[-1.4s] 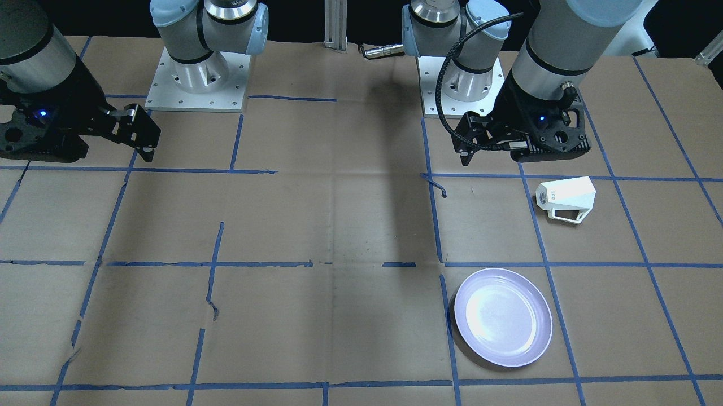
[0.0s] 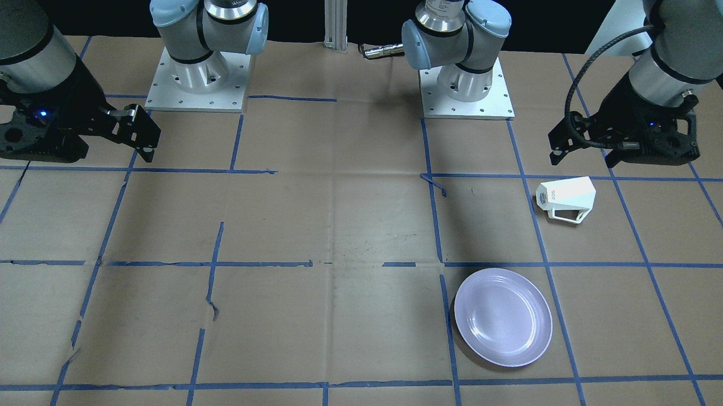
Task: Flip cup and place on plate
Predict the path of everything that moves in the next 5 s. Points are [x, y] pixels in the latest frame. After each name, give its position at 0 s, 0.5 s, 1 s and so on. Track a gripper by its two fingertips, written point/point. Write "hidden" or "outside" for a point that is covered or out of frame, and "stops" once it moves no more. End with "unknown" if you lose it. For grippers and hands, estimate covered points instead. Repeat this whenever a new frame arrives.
white angular cup: [566, 198] [566, 198] [566, 198] [566, 198] [567, 199] [573, 200] [579, 202] [591, 204] [596, 217] [580, 243] [560, 269]
robot's left gripper: [623, 164]/[574, 160] [655, 164]/[616, 159] [651, 185]/[628, 176] [623, 198]/[614, 183] [592, 198]/[594, 178] [579, 196]/[585, 178] [587, 194]/[588, 191] [601, 193]/[601, 192] [601, 199]/[600, 198] [569, 226]/[567, 224] [524, 273]/[522, 272]

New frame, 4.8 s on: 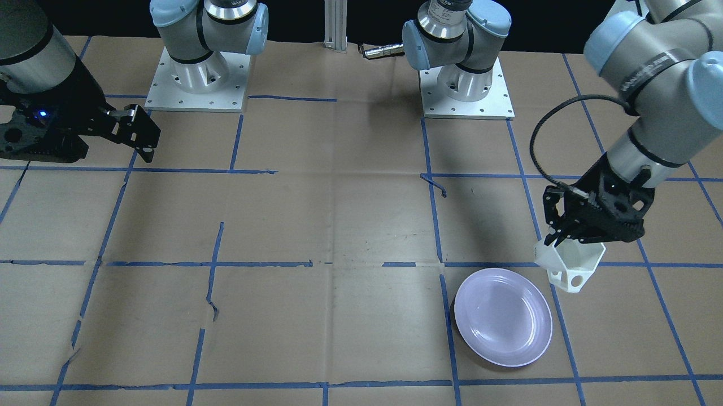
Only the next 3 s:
white angular cup: [569, 262] [539, 287] [514, 305] [507, 300] stops
robot's left gripper: [538, 259]/[537, 258] [504, 288]/[502, 287] [494, 294]/[493, 293] [497, 301]/[487, 295] [523, 299]/[481, 278] [547, 250]/[496, 228] [546, 187]/[489, 174]

